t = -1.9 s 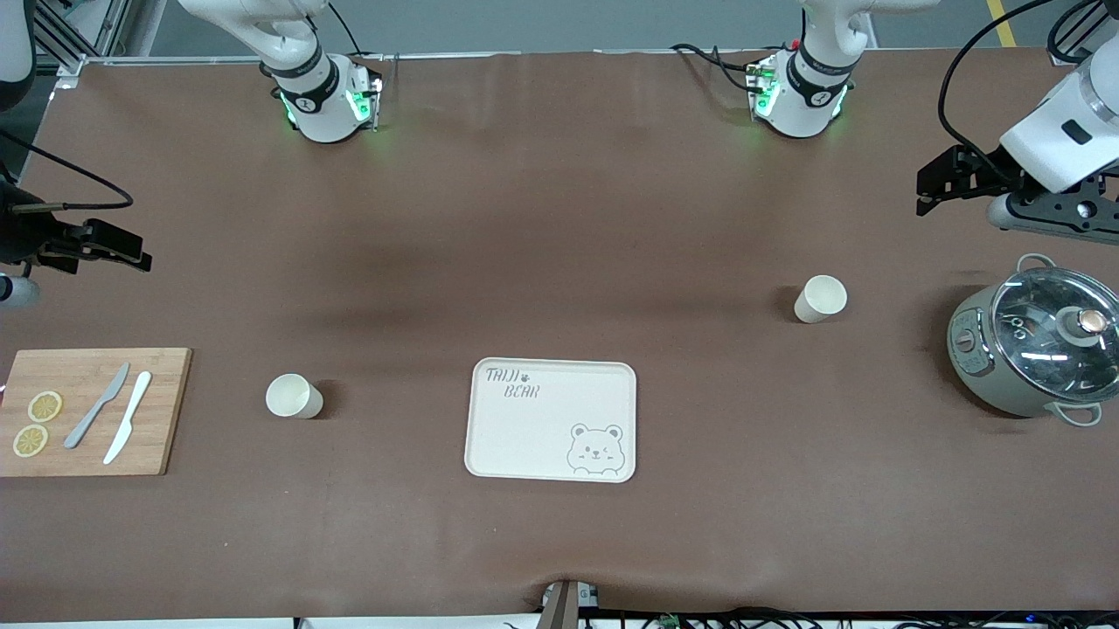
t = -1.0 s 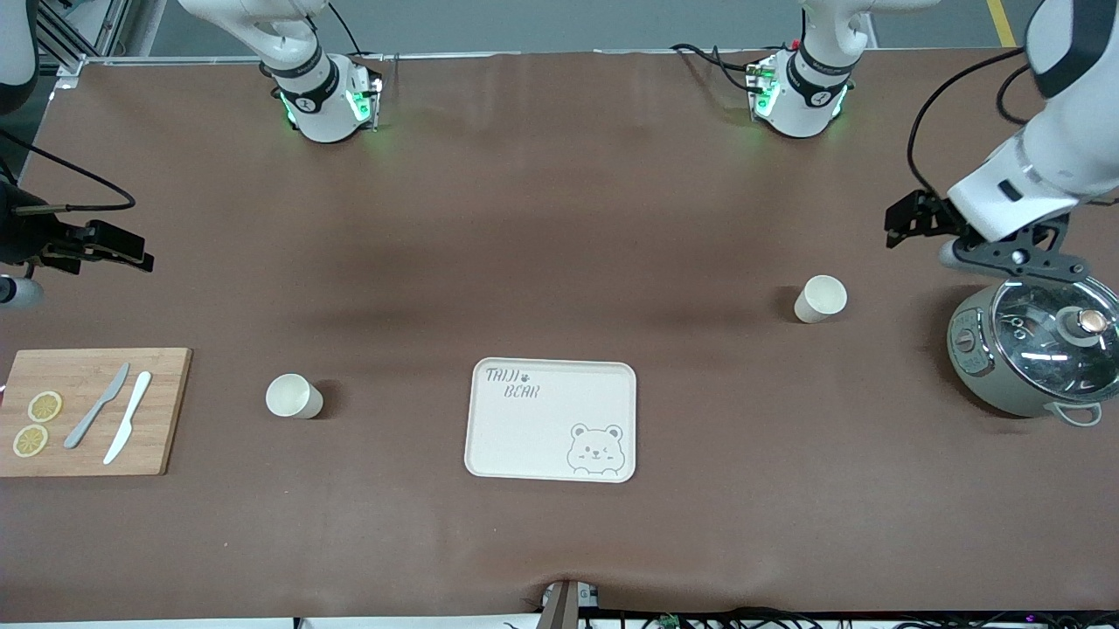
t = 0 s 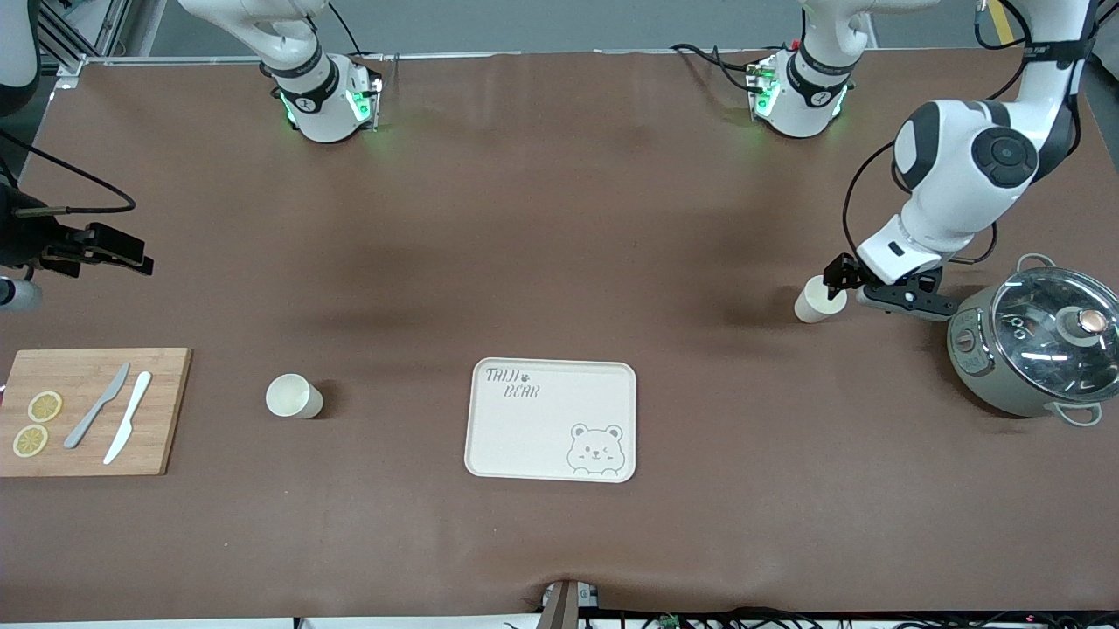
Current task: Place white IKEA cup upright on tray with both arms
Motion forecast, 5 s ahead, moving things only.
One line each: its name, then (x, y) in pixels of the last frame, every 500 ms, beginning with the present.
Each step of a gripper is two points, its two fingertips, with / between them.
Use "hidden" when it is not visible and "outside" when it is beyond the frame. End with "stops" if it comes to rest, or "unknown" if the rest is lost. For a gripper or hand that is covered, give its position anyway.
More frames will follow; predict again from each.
white cup: (820, 299) (820, 299) (820, 299) (820, 299) (820, 299) (820, 304) (806, 318) (768, 328) (712, 348) (656, 371) (625, 386)
robot's left gripper: (832, 296)/(885, 308) (822, 304)/(871, 314) (820, 301)/(867, 310) (822, 298)/(868, 306) (831, 304)/(854, 308) (840, 307)/(842, 307) (826, 323)/(829, 324) (791, 329)/(794, 329) (730, 352)/(733, 352) (668, 370)/(671, 370) (638, 396)/(640, 395)
robot's right gripper: (83, 272)/(150, 269) (117, 301)/(181, 297) (150, 330)/(210, 326) (187, 354)/(242, 351) (203, 372)/(256, 369) (216, 395)/(267, 392) (215, 409)/(265, 406) (229, 409)/(279, 405) (235, 409)/(284, 403) (241, 407)/(289, 400) (247, 407)/(295, 400)

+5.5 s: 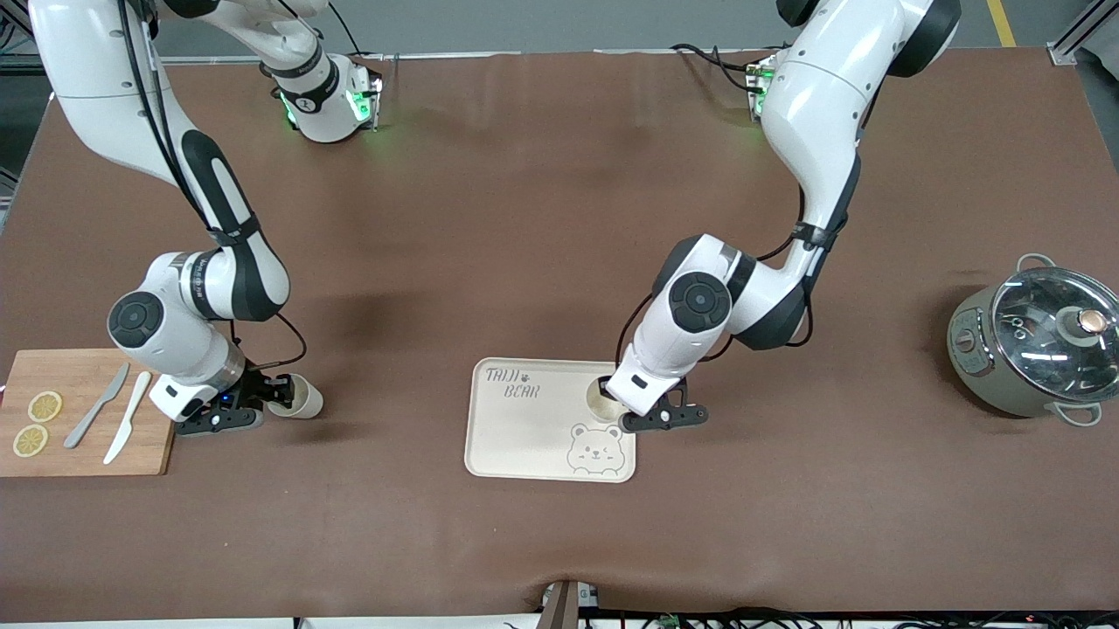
white cup: (294, 397) (294, 400) (294, 402) (290, 402) (309, 402) (385, 392) (451, 390) (494, 401) (517, 405) (526, 407) (528, 407)
robot's left gripper: (625, 400)/(628, 400) (612, 403)/(615, 402) (615, 404)/(618, 404) (616, 403)/(619, 403) (614, 403)/(621, 403) (602, 402)/(634, 401) (602, 401)/(639, 400) (609, 390)/(656, 388) (622, 382)/(676, 380) (682, 380)/(739, 381) (773, 367)/(836, 371)
robot's right gripper: (260, 408)/(289, 403) (277, 406)/(283, 405) (279, 408)/(281, 408) (274, 409)/(276, 409) (291, 406)/(293, 406) (364, 395)/(365, 395) (440, 386)/(442, 386) (486, 399)/(488, 399) (503, 404)/(505, 404) (514, 404)/(515, 404) (513, 405)/(516, 406)

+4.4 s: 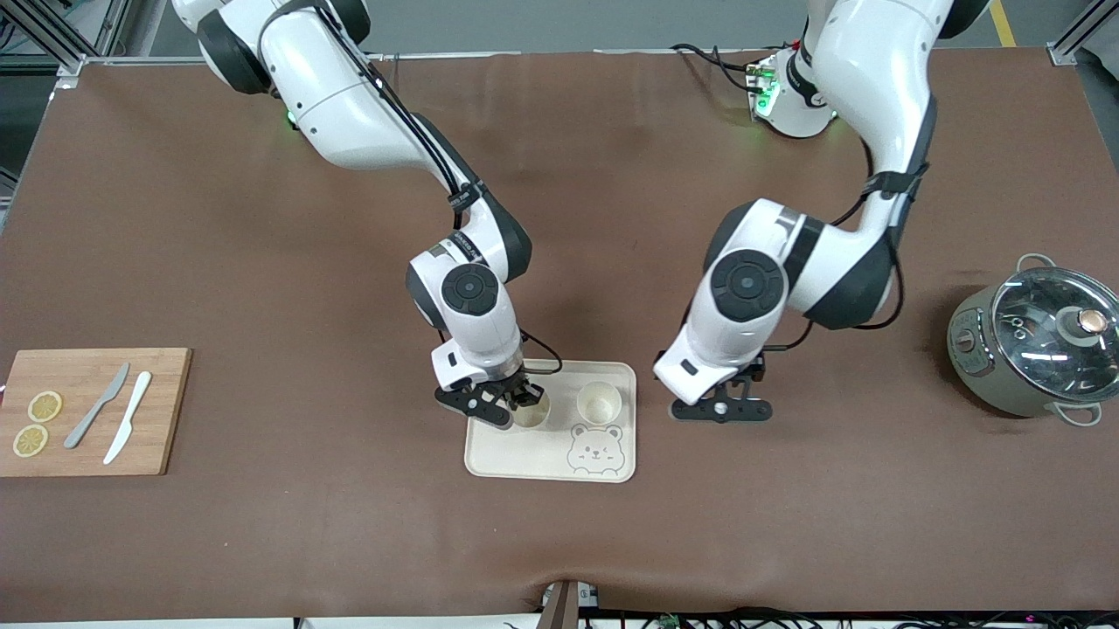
robot's left gripper: (674, 380)/(731, 380) (763, 370)/(826, 373) (850, 339)/(919, 343) (882, 302)/(955, 305) (899, 263)/(973, 265) (904, 228)/(978, 229) (909, 226)/(981, 230) (912, 234)/(984, 241) (922, 237)/(995, 244) (941, 236)/(1017, 243) (941, 236)/(1017, 243)
robot's right gripper: (513, 404)/(515, 404) (514, 405)/(516, 406) (498, 404)/(523, 412) (484, 400)/(529, 415) (479, 402)/(525, 417) (446, 376)/(499, 391) (371, 344)/(431, 358) (257, 299)/(324, 307) (126, 260)/(199, 261) (23, 227)/(98, 232) (38, 241)/(110, 246)

